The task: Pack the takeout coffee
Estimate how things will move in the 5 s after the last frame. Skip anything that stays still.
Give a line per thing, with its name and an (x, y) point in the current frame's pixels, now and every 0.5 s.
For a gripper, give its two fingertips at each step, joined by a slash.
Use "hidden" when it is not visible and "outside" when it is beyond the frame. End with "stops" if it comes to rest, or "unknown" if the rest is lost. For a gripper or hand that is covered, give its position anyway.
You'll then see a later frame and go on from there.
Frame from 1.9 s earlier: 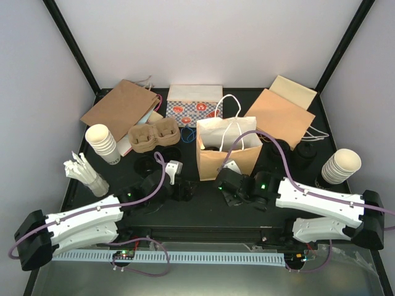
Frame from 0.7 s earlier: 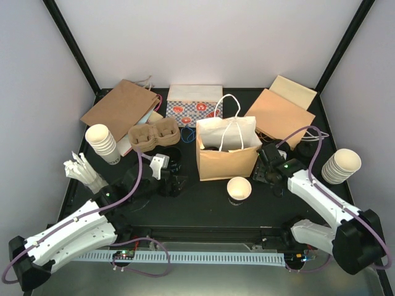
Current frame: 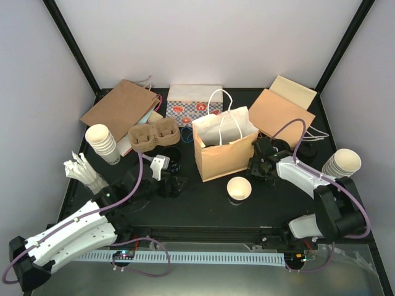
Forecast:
black plastic cup lid: (262, 172) (262, 172) (263, 172) (263, 172) (263, 173) (255, 178) (249, 183) (244, 186) (242, 188) (239, 189) (237, 191)
robot's left gripper: (169, 175)/(187, 180) (169, 175)/(187, 180) (169, 175)/(188, 180) (170, 176)/(188, 181) (177, 179)/(194, 185) (190, 186)/(204, 191) (202, 193)/(213, 197) (214, 193)/(221, 196) (218, 195)/(226, 198) (219, 194)/(226, 197) (217, 192)/(223, 195)
robot's right gripper: (251, 169)/(271, 175) (252, 169)/(271, 174) (253, 168)/(269, 173) (255, 167)/(271, 172) (254, 170)/(270, 174) (247, 175)/(264, 178) (241, 182)/(258, 182) (236, 186)/(253, 185) (232, 189)/(249, 186) (231, 188)/(248, 184) (228, 191)/(244, 186)

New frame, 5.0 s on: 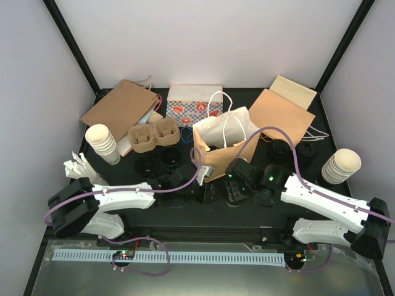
black paper cup with white interior: (235, 193) (235, 193) (235, 193) (235, 193) (235, 193) (235, 193) (235, 193) (235, 193) (233, 192) (230, 193) (226, 194)
black plastic cup lid: (236, 191) (236, 190) (236, 189) (238, 188) (237, 187) (236, 189) (236, 190) (235, 191) (234, 190) (231, 190) (227, 192)
robot's left gripper: (217, 192)/(223, 194) (217, 194)/(222, 196) (217, 193)/(222, 195) (216, 193)/(222, 195) (216, 193)/(222, 195) (217, 193)/(221, 195) (217, 194)/(221, 196) (216, 195)/(221, 197) (216, 194)/(221, 195) (208, 190)/(212, 191) (205, 189)/(210, 190)
robot's right gripper: (227, 191)/(244, 186) (227, 190)/(244, 185) (228, 190)/(245, 184) (230, 187)/(247, 182) (228, 187)/(245, 182) (228, 189)/(245, 184) (227, 191)/(244, 186) (227, 191)/(243, 186) (225, 190)/(241, 185) (220, 193)/(236, 185) (218, 195)/(233, 187)

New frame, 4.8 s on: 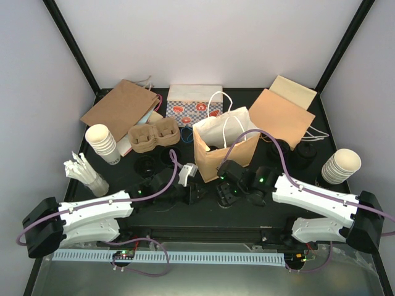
black paper cup with white interior: (226, 194) (225, 195) (225, 195) (225, 195) (225, 195) (225, 195) (221, 198) (215, 204) (213, 206) stops
black plastic cup lid: (227, 192) (226, 192) (226, 192) (226, 192) (226, 192) (226, 192) (222, 196) (216, 201) (213, 204) stops
robot's left gripper: (204, 189)/(209, 191) (208, 190)/(212, 191) (208, 190)/(213, 191) (211, 188)/(215, 189) (212, 188)/(216, 189) (212, 188)/(216, 189) (209, 187)/(213, 188) (201, 189)/(205, 190) (199, 195)/(203, 196) (200, 198)/(205, 198) (202, 198)/(206, 198)
robot's right gripper: (218, 194)/(234, 186) (217, 196)/(232, 187) (217, 196)/(232, 187) (216, 196)/(231, 187) (217, 195)/(232, 187) (217, 196)/(232, 187) (215, 197)/(229, 188) (209, 205)/(222, 194) (205, 211)/(217, 198) stops

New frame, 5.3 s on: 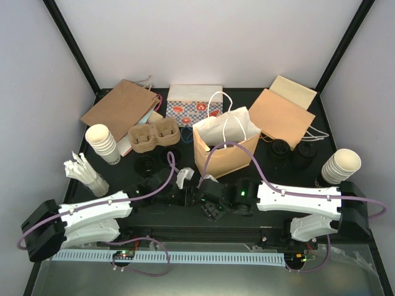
robot's left gripper: (199, 196)/(204, 197) (190, 192)/(198, 193) (194, 194)/(203, 195) (197, 190)/(206, 192) (194, 186)/(211, 194) (205, 184)/(223, 199) (208, 186)/(227, 202) (208, 187)/(229, 203) (207, 190)/(226, 203) stops
robot's right gripper: (206, 210)/(220, 198) (208, 201)/(223, 191) (206, 202)/(225, 189) (209, 200)/(230, 185) (215, 185)/(238, 175) (231, 186)/(250, 184) (230, 192)/(241, 192) (229, 192)/(241, 192) (229, 192)/(240, 192) (229, 195)/(240, 194) (227, 198)/(238, 198)

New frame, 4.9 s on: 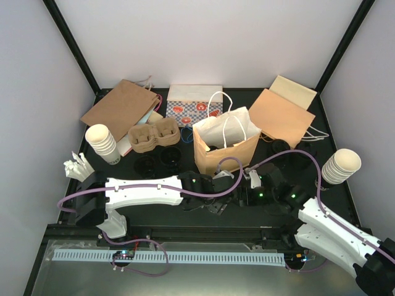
robot's left gripper: (208, 190)/(224, 202) (208, 190)/(224, 202) (209, 186)/(230, 201) (207, 181)/(229, 196) (183, 177)/(204, 186) (175, 178)/(194, 184) (174, 181)/(193, 186) stops
robot's right gripper: (227, 198)/(238, 198) (229, 196)/(241, 195) (232, 192)/(245, 190) (230, 192)/(248, 189) (222, 195)/(241, 187) (210, 200)/(231, 187) (209, 202)/(229, 188) (208, 204)/(228, 190) (208, 204)/(227, 190) stops

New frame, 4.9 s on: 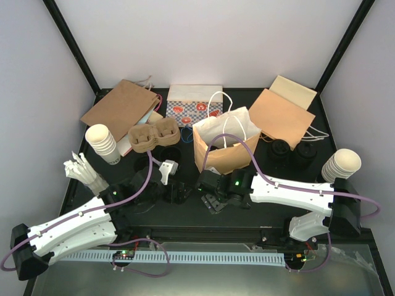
black paper cup with white interior: (216, 199) (216, 199) (216, 198) (217, 197) (217, 197) (217, 197) (217, 197) (217, 197) (217, 192) (206, 170) (212, 139)
black plastic cup lid: (216, 197) (216, 197) (216, 196) (217, 195) (218, 194) (218, 194) (218, 194) (218, 194) (219, 189) (210, 167) (218, 136)
robot's right gripper: (208, 202)/(225, 190) (208, 203)/(224, 190) (208, 202)/(224, 190) (211, 197)/(227, 186) (212, 197)/(228, 185) (212, 199)/(228, 188) (211, 200)/(227, 188) (211, 200)/(227, 188) (212, 194)/(229, 183) (202, 174)/(219, 161) (204, 144)/(223, 132)

